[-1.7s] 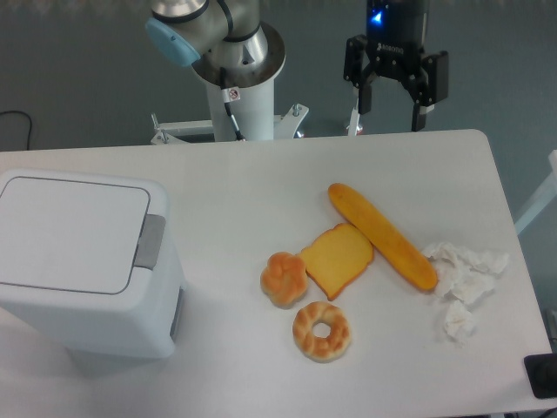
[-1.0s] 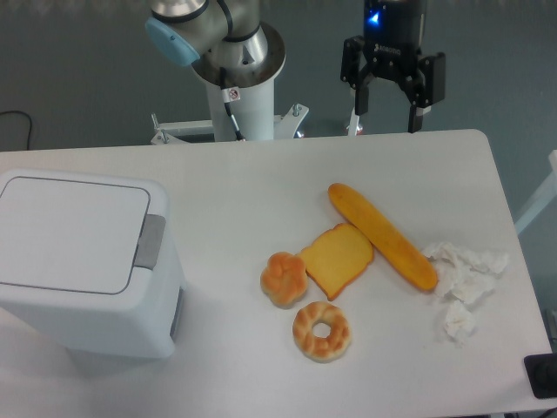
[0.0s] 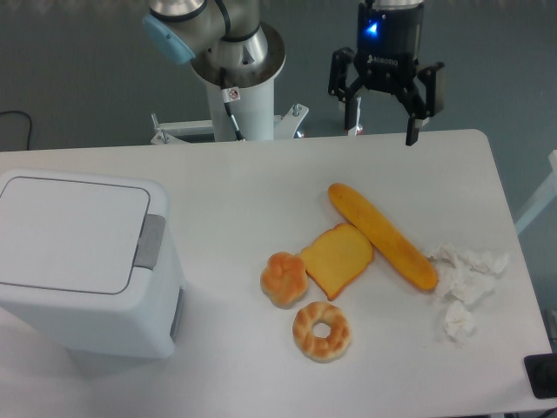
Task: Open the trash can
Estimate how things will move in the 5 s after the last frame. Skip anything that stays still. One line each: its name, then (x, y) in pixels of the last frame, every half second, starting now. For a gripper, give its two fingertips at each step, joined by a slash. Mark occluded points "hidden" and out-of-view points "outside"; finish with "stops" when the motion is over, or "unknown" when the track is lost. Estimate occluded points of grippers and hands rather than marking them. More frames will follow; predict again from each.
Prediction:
gripper: (406, 148)/(353, 132) (395, 158)/(337, 144) (390, 167)/(328, 156) (373, 181)/(307, 171) (362, 198)/(295, 189) (342, 218)/(273, 211) (334, 228)/(266, 222) (307, 235)/(239, 228) (285, 244)/(218, 235) (273, 250)/(208, 241) (263, 256)/(198, 246)

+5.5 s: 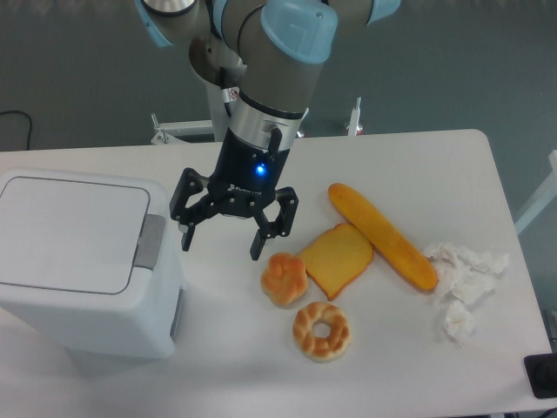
white trash can lid: (70, 234) (70, 234) (70, 234) (70, 234) (70, 234) (70, 234) (70, 234) (70, 234) (28, 207) (5, 196) (5, 206)
gripper: (251, 255)/(187, 245) (242, 256)/(178, 245) (227, 256)/(162, 243) (225, 256)/(161, 243) stops

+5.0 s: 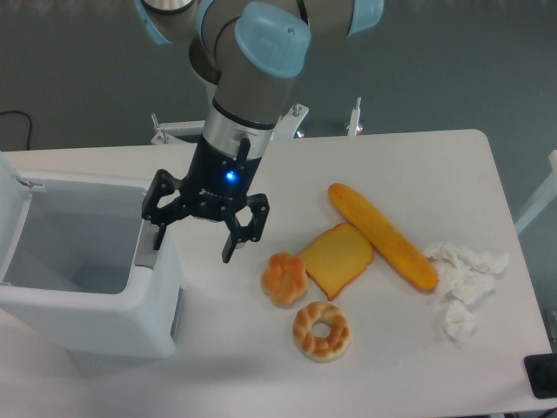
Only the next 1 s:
gripper: (221, 257)/(157, 243) (266, 251)/(200, 240) (295, 236)/(226, 221)

